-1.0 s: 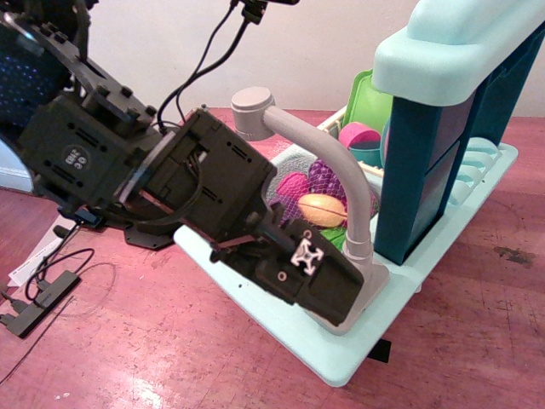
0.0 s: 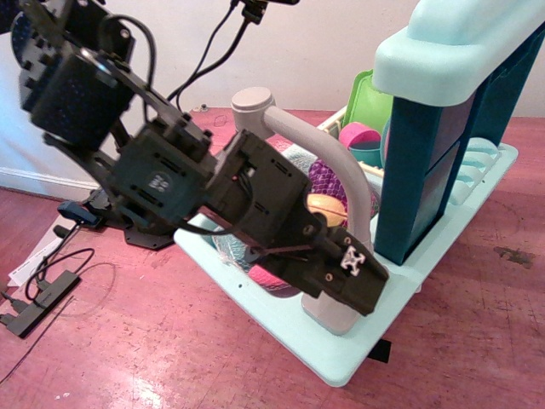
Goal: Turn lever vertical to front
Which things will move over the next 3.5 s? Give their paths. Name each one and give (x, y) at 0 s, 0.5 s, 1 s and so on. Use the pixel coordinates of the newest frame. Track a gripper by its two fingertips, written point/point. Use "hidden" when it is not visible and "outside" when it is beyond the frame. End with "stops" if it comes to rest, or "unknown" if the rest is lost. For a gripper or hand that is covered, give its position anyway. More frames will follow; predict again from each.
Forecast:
black robot gripper: (376, 296)/(324, 284) (397, 287)/(343, 277) (421, 277)/(365, 271) (419, 278)/(364, 270) (336, 252)/(301, 248) (283, 245)/(256, 240) (238, 232)/(215, 228) (215, 215)/(193, 212)

